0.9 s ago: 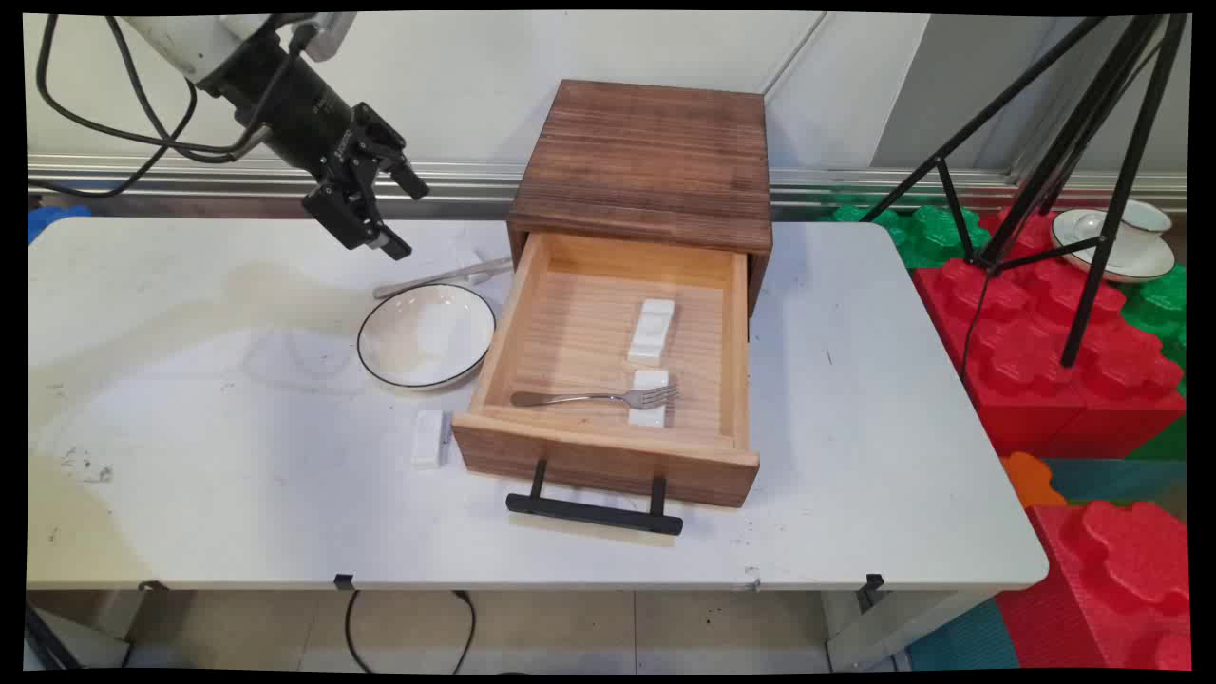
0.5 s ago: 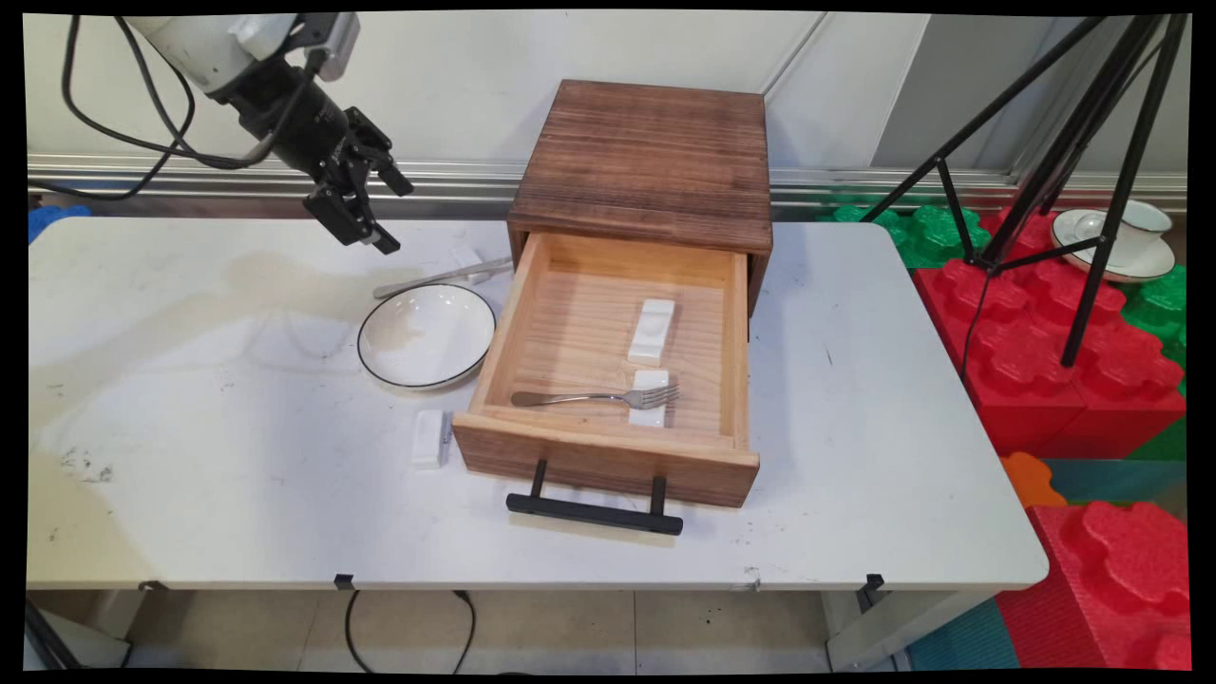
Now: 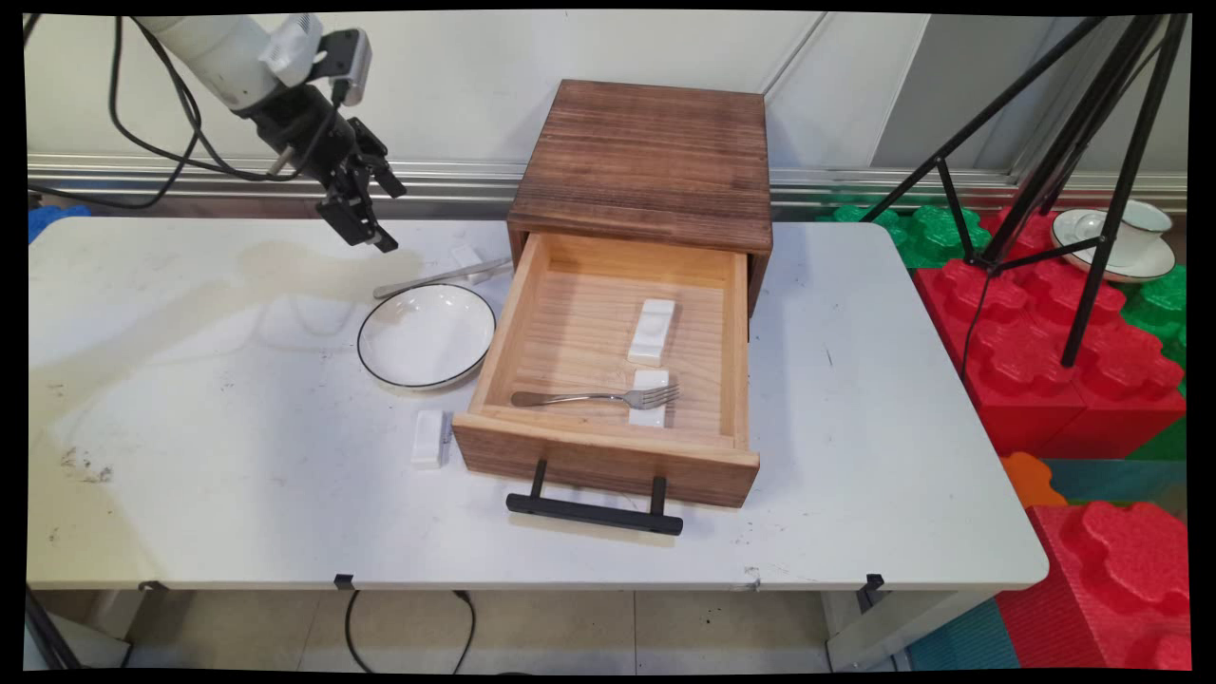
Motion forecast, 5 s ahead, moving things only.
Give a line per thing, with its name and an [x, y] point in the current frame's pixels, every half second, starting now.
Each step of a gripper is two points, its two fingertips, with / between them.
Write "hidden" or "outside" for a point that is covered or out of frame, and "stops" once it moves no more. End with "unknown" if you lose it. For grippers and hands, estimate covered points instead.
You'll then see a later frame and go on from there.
silver table knife: [445, 277] [445, 277] [445, 277] [445, 277] [445, 277] [445, 273] [444, 272] [440, 270] [428, 260] [415, 250] [401, 238]
black robot gripper: [389, 247]/[399, 192] [402, 251]/[408, 201] [420, 261]/[422, 212] [435, 270]/[435, 223] [442, 277]/[443, 235] [447, 277]/[448, 261] [447, 278]/[447, 267] [444, 277]/[444, 266] [432, 268]/[433, 257] [419, 258]/[421, 247] [403, 246]/[407, 235]

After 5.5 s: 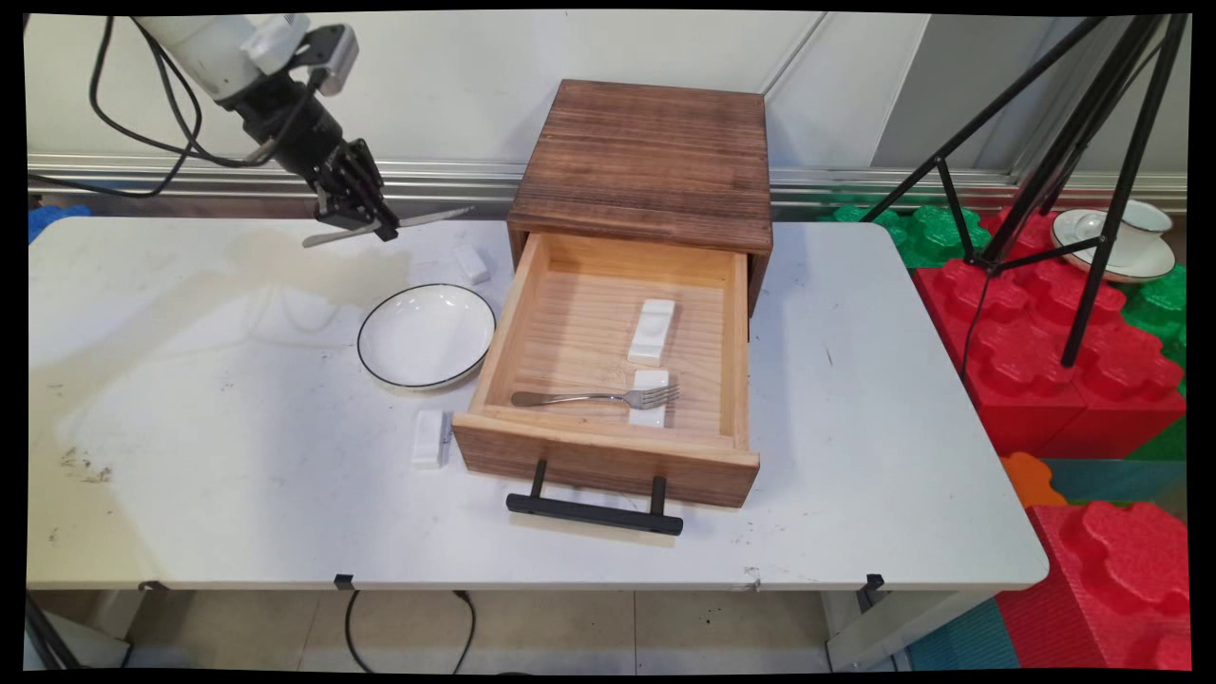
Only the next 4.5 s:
silver table knife: [388, 226] [406, 218] [436, 215] [496, 223] [561, 231] [611, 246] [630, 280] [633, 304] [619, 315] [609, 324]
black robot gripper: [388, 236]/[393, 224] [408, 229]/[415, 217] [438, 227]/[446, 213] [496, 236]/[504, 223] [556, 246]/[562, 232] [607, 259]/[612, 246] [630, 292]/[636, 280] [633, 316]/[637, 304] [625, 327]/[629, 315] [616, 334]/[620, 322]

